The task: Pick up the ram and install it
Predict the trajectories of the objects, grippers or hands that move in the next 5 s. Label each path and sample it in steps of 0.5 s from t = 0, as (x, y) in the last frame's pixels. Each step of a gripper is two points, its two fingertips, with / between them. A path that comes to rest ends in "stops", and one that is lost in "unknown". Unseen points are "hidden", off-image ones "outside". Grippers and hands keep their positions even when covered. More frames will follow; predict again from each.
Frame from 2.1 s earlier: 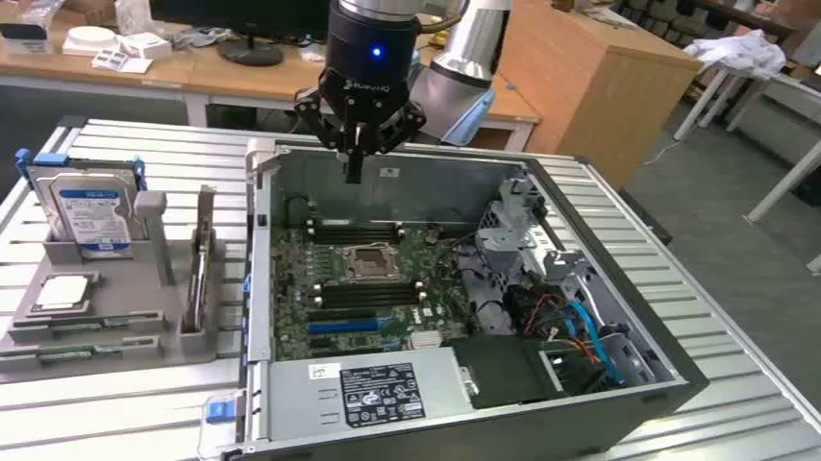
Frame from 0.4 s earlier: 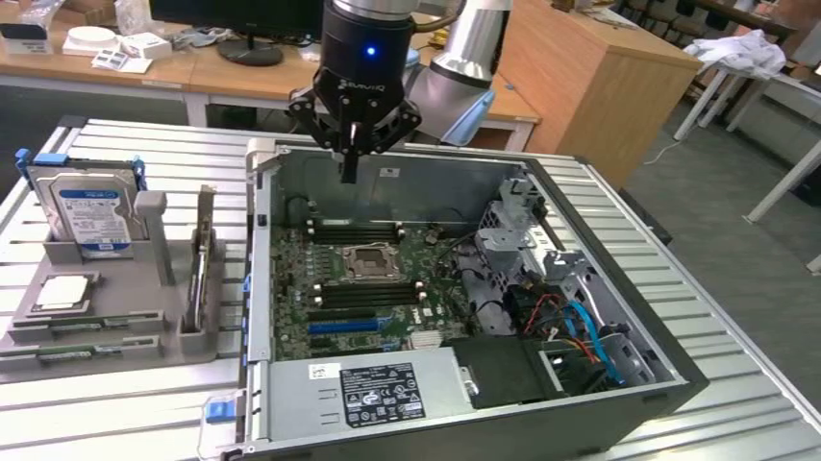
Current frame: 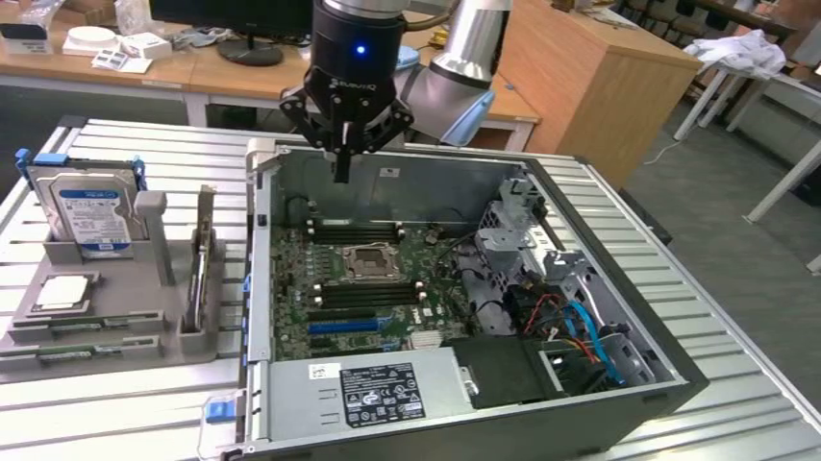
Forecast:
gripper: (340, 177)/(339, 177) (330, 177)/(329, 177) (319, 177)/(319, 177) (308, 176)/(308, 176) (296, 175)/(295, 175) (279, 175)/(278, 175) (262, 174)/(261, 174) (248, 174)/(247, 174) (234, 173)/(233, 173) (217, 172)/(217, 172) (201, 172)/(200, 172)

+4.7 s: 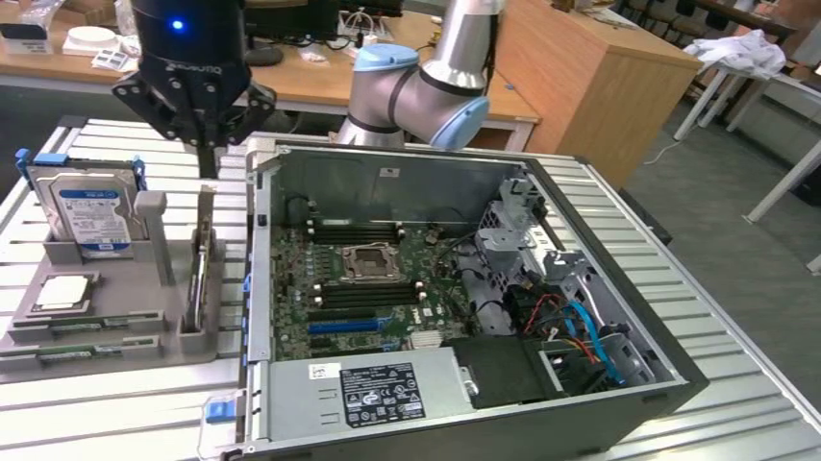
gripper: (211, 172)/(210, 172) (195, 172)/(194, 172) (178, 171)/(177, 171) (162, 171)/(161, 170) (147, 170)/(146, 170) (132, 170)/(132, 169) (116, 169)/(116, 169) (100, 168)/(100, 168) (87, 168)/(86, 168) (76, 168)/(75, 168) (74, 168)/(73, 168)

